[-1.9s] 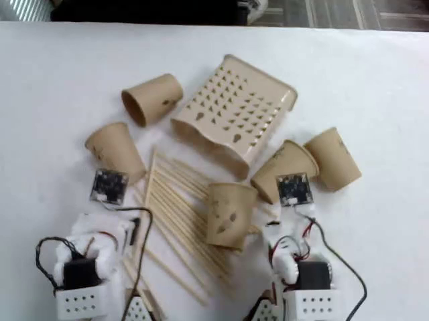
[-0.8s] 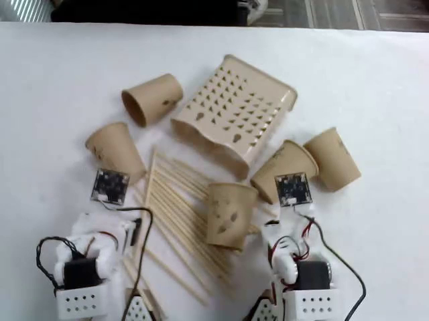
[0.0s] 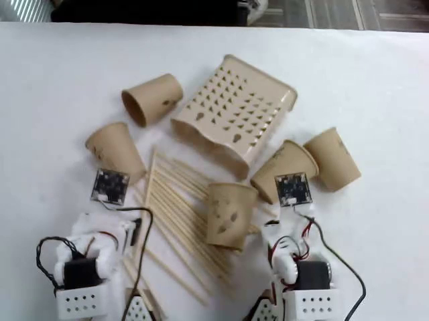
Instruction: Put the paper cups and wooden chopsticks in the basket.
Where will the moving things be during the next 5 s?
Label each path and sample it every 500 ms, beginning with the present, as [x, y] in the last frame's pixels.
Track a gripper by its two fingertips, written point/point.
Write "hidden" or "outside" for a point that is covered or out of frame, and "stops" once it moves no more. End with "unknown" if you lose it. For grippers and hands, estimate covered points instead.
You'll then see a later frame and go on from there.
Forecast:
beige plastic basket: [235, 115] [235, 115] [235, 115] [235, 115] [235, 115] [235, 115] [235, 114] [237, 106] [239, 97] [253, 83] [274, 70]
left gripper: [107, 224]/[136, 221] [107, 224]/[136, 221] [106, 222]/[137, 218] [95, 213]/[133, 205] [81, 202]/[126, 188] [78, 201]/[121, 187] stops
right gripper: [273, 222]/[284, 221] [273, 222]/[284, 221] [277, 214]/[288, 213] [282, 192]/[300, 187] [273, 164]/[299, 151] [238, 155]/[264, 136] [230, 148]/[251, 128] [242, 132]/[255, 118] [253, 115]/[266, 102] [270, 91]/[282, 79] [278, 68]/[293, 56]

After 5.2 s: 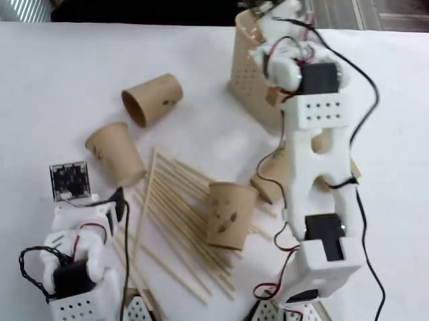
beige plastic basket: [278, 70] [278, 70] [278, 70] [273, 73] [259, 84] [251, 98] [243, 109] stops
right gripper: [270, 65]/[289, 51] [247, 75]/[267, 59] [253, 67]/[270, 56] [250, 79]/[260, 70] [235, 92]/[245, 82] [230, 102]/[241, 90] [222, 118]/[241, 103] [223, 111]/[248, 93] [241, 156]/[265, 139] [235, 186]/[260, 169] [219, 202]/[245, 188]

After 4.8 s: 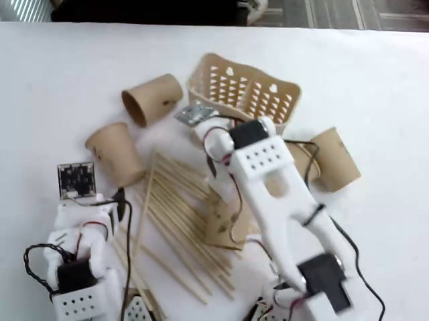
brown paper cup: [230, 215] [223, 225] [240, 247] [248, 255] [256, 252] [257, 246] [255, 222] [263, 149] [268, 94] [272, 89] [268, 103]
right gripper: [225, 195]/[249, 181] [211, 211]/[238, 198] [215, 211]/[242, 196] [226, 218]/[254, 204] [236, 227]/[267, 216] [235, 229]/[260, 217] [234, 214]/[251, 204] [242, 156]/[257, 150] [252, 104]/[265, 100] [259, 95]/[272, 89] [270, 111]/[292, 96]

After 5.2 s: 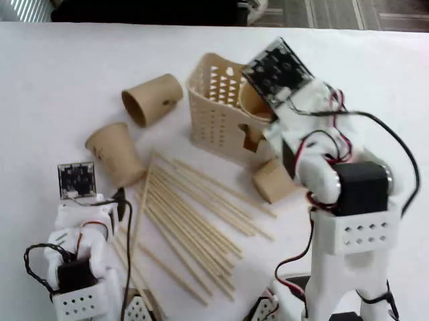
brown paper cup: hidden hidden hidden hidden hidden [343, 144] [359, 119] [339, 91] [292, 71] [287, 68] [282, 65]
right gripper: [276, 117]/[304, 98] [304, 148]/[333, 136] [326, 173]/[356, 167] [327, 173]/[358, 164] [328, 174]/[361, 162] [336, 165]/[368, 151] [354, 142]/[384, 126] [329, 119]/[360, 106] [269, 103]/[309, 96] [257, 98]/[306, 92] [245, 93]/[303, 88]

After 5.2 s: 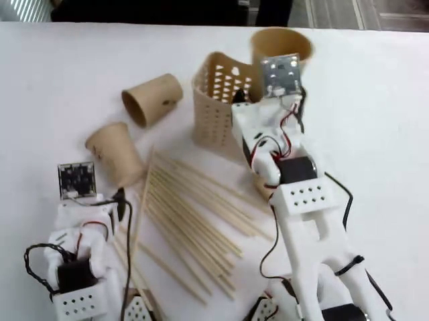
beige plastic basket: [245, 110] [252, 116] [248, 118] [246, 119] [246, 119] [245, 119] [245, 119] [245, 119] [244, 120] [239, 126] [239, 128]
brown paper cup: [269, 110] [276, 114] [273, 115] [271, 115] [270, 115] [270, 116] [270, 116] [270, 116] [269, 117] [260, 123] [260, 128]
brown paper cup: [280, 64] [297, 64] [291, 65] [283, 81] [276, 101] [273, 109] [273, 109] [273, 109] [271, 110] [260, 116] [261, 120]
brown paper cup: [287, 172] [291, 177] [291, 178] [291, 178] [291, 178] [291, 178] [291, 178] [291, 178] [284, 185] [273, 197] [288, 188]
right gripper: [240, 91]/[302, 87] [243, 100]/[308, 92] [236, 103]/[304, 92] [242, 103]/[313, 88] [252, 102]/[327, 83] [262, 121]/[332, 100] [274, 151]/[330, 133] [286, 181]/[329, 165] [284, 195]/[313, 175] [275, 206]/[297, 183] [286, 200]/[305, 176]

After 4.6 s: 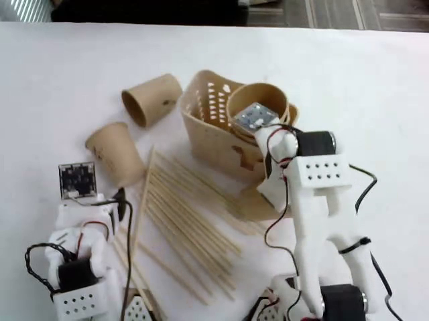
beige plastic basket: [238, 127] [239, 129] [240, 130] [241, 130] [241, 130] [241, 130] [241, 130] [241, 130] [241, 130] [246, 126] [250, 122]
brown paper cup: [257, 125] [260, 128] [263, 132] [263, 132] [263, 132] [263, 132] [263, 132] [263, 132] [263, 132] [269, 127] [273, 122]
brown paper cup: [257, 117] [261, 121] [265, 125] [266, 126] [266, 126] [266, 126] [266, 126] [266, 126] [266, 126] [272, 120] [277, 114]
brown paper cup: [271, 199] [292, 185] [314, 170] [329, 135] [320, 111] [286, 112] [272, 119] [268, 121] [268, 121] [274, 114] [280, 107]
right gripper: [273, 209]/[294, 185] [289, 197]/[308, 174] [305, 186]/[323, 163] [313, 158]/[334, 139] [300, 140]/[324, 120] [264, 141]/[293, 114] [266, 139]/[309, 93] [269, 177]/[319, 145] [259, 180]/[326, 158] [262, 160]/[336, 149] [263, 152]/[339, 138]

